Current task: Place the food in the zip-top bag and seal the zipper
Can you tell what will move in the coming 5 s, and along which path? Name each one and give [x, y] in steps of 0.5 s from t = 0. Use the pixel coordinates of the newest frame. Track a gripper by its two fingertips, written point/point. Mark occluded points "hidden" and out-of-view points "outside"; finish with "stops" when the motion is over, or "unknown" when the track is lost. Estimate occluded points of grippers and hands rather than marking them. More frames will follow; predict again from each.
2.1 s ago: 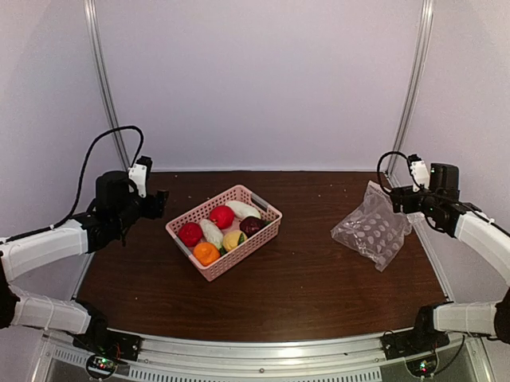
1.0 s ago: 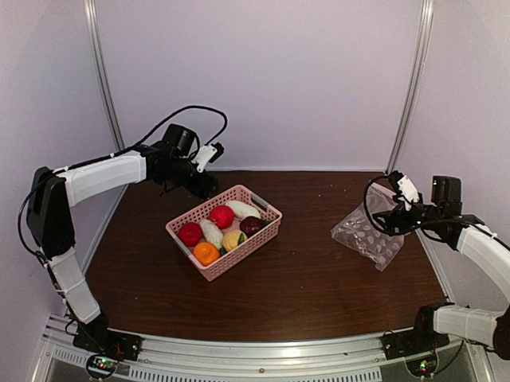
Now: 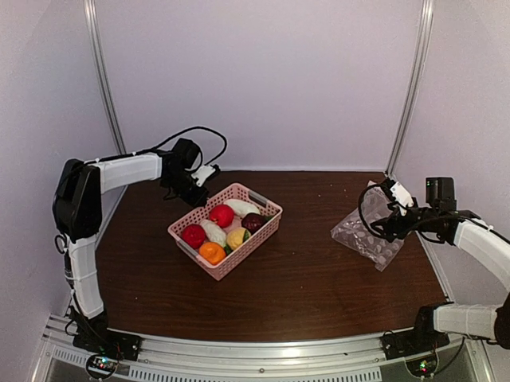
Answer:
pink plastic basket: [225, 229] [206, 227] stops
clear zip-top bag: [375, 226] [375, 226] [375, 226] [361, 238] [320, 269] [318, 270] [319, 268] [320, 268] [320, 268] [321, 267] [325, 256]
yellow toy fruit: [237, 239] [222, 230] [218, 228] [218, 228] hidden hidden [218, 228] stops
dark purple toy fruit: [253, 223] [230, 214] [226, 212] [226, 212] hidden [226, 212] stops
bright red toy tomato: [222, 216] [197, 214] [192, 214] [192, 214] hidden [192, 214] stops
toy orange: [212, 253] [204, 250] [202, 249] [202, 249] [202, 249] hidden hidden hidden hidden hidden hidden
red toy apple: [193, 236] [177, 238] [174, 239] [174, 240] [174, 240] hidden hidden hidden hidden hidden hidden
robot's left gripper: [203, 204]/[204, 205] [173, 206]/[174, 206] [166, 180]/[183, 185] [209, 188]/[221, 199] [262, 231]/[272, 246] [271, 266]/[279, 279] [270, 280]/[277, 292] [271, 279]/[278, 290] [271, 279]/[279, 290] [272, 278]/[280, 289] [270, 268]/[282, 285]
robot's right gripper: [371, 224]/[388, 207] [382, 203]/[405, 190] [388, 185]/[409, 177] [383, 213]/[393, 207] [383, 217]/[393, 213] [374, 241]/[381, 240] [360, 249]/[363, 249] [362, 234]/[367, 236] [361, 236]/[366, 238] [356, 246]/[359, 247] [361, 234]/[361, 234]

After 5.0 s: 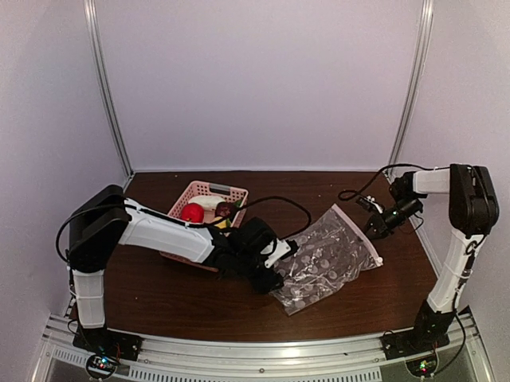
clear zip-top bag: [324, 259] [344, 166] [344, 208] [332, 202] [327, 202] [330, 204] [330, 195] [335, 181] [326, 187] [321, 197] [319, 198]
robot's left gripper: [271, 270]/[282, 286] [270, 212]/[288, 231] [266, 219]/[291, 224] [290, 215]/[310, 211] [291, 208]/[308, 202] [300, 214]/[306, 211] [299, 214]/[303, 212] [284, 202]/[303, 203] [212, 202]/[242, 210] [196, 224]/[219, 228] [208, 224]/[229, 227]
robot's right gripper: [360, 240]/[360, 240] [371, 130]/[371, 130] [328, 215]/[328, 215] [321, 207]/[321, 207] [317, 209]/[317, 209] [325, 203]/[325, 202] [345, 179]/[345, 178] [350, 170]/[350, 170] [333, 181]/[333, 181] [329, 195]/[330, 195] [327, 197]/[328, 196]

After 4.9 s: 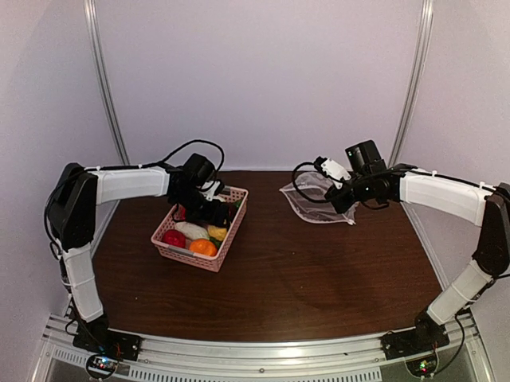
clear zip-top bag: [319, 198] [319, 198] [319, 198] [318, 200] [316, 202] [320, 201] [332, 206] [341, 200] stops
yellow toy fruit: [218, 228] [218, 228] [216, 223] [262, 208] [298, 207] [303, 196] [313, 196] [361, 208] stops
robot's left gripper: [208, 222]/[229, 226] [211, 225]/[228, 227] [208, 219]/[224, 221] [227, 190]/[241, 192] [286, 202]/[298, 205] [290, 196]/[304, 196] [298, 190]/[315, 187] [314, 175]/[331, 174] [236, 194]/[261, 204] [189, 214]/[214, 218] [206, 204]/[230, 201]
robot's right gripper: [327, 197]/[327, 197] [328, 197]/[328, 197] [328, 198]/[328, 198] [326, 199]/[326, 198] [321, 202]/[321, 202] [318, 198]/[318, 198] [321, 192]/[321, 192] [335, 185]/[335, 185] [336, 186]/[336, 186] stops

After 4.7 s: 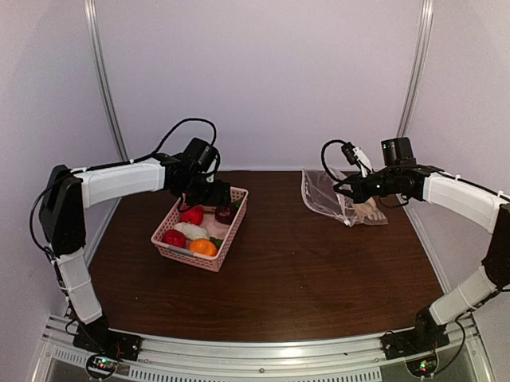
clear zip-top bag: [339, 200] [339, 201] [339, 201] [339, 201] [338, 200] [336, 197] [330, 197] [332, 205] [333, 205] [335, 206] [338, 210]
yellow toy fruit: [364, 206] [364, 206] [364, 206] [364, 206] [363, 207] [355, 208] [344, 212] [350, 222] [356, 224] [362, 221] [365, 220]
dark purple toy fruit: [226, 213] [226, 213] [226, 213] [226, 211] [232, 199] [262, 180] [307, 180] [318, 199] [335, 209] [341, 210] [344, 213]
robot's left gripper: [206, 201]/[230, 201] [210, 207]/[233, 202] [214, 211]/[235, 206] [218, 210]/[235, 206] [212, 191]/[229, 186] [258, 170]/[275, 171] [295, 175]/[311, 177] [293, 182]/[314, 185] [283, 164]/[303, 172] [197, 190]/[225, 199] [170, 212]/[195, 216]
robot's right gripper: [335, 188]/[336, 188] [336, 191]/[336, 191] [336, 193]/[336, 193] [336, 193]/[336, 193] [336, 193]/[336, 193] [332, 184]/[332, 184] [329, 183]/[329, 183] [327, 182]/[327, 182] [328, 181]/[328, 181] [333, 188]/[333, 188] [343, 197]/[343, 197]

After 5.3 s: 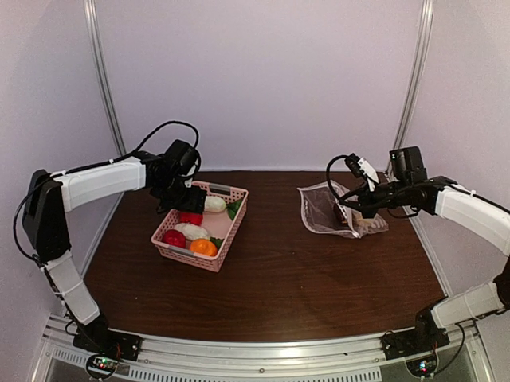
bright red toy tomato: [191, 215] [192, 215] [192, 215] [193, 213] [200, 198] [276, 184] [318, 202] [328, 209] [342, 226] [347, 227] [347, 227]
robot's left gripper: [179, 206]/[203, 209] [182, 208]/[201, 213] [183, 210]/[202, 216] [184, 210]/[202, 216] [188, 196]/[207, 201] [263, 184]/[280, 189] [309, 204]/[324, 208] [316, 210]/[331, 211] [323, 210]/[344, 208] [306, 187]/[330, 187] [292, 214]/[310, 217]

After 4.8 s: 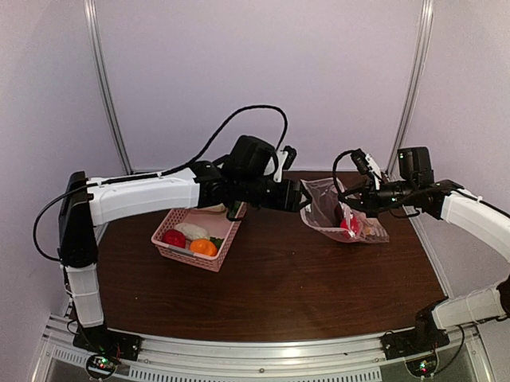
clear zip-top bag: [340, 214] [340, 213] [340, 207] [327, 207] [320, 203] [350, 173] [346, 199] [345, 206] stops
yellow toy fruit: [367, 228] [367, 227] [365, 223] [336, 214] [321, 208] [355, 197] [373, 207] [378, 210] stops
dark purple toy fruit: [345, 215] [345, 214] [345, 210] [321, 206] [307, 207] [342, 193] [350, 203] stops
bright red toy tomato: [347, 227] [348, 226] [349, 221] [323, 219] [310, 216] [346, 195] [354, 208] [355, 211] stops
toy orange: [202, 249] [202, 249] [202, 249] [202, 249] [202, 249] [202, 249] [202, 249] [202, 249] [204, 248] [208, 221] [232, 197]
robot's left gripper: [292, 199]/[311, 201] [295, 195]/[309, 196] [302, 179]/[303, 179] [288, 178]/[304, 177] [215, 200]/[240, 205] [186, 221]/[211, 226] [188, 230]/[211, 236] [190, 239]/[214, 245] [193, 244]/[216, 250] [189, 233]/[212, 240] [214, 190]/[235, 192]
robot's right gripper: [339, 197]/[339, 197] [339, 198]/[339, 198] [338, 182]/[338, 182] [341, 172]/[341, 172] [335, 189]/[335, 189] [371, 124]/[371, 124] [350, 178]/[350, 178] [345, 191]/[345, 191] stops

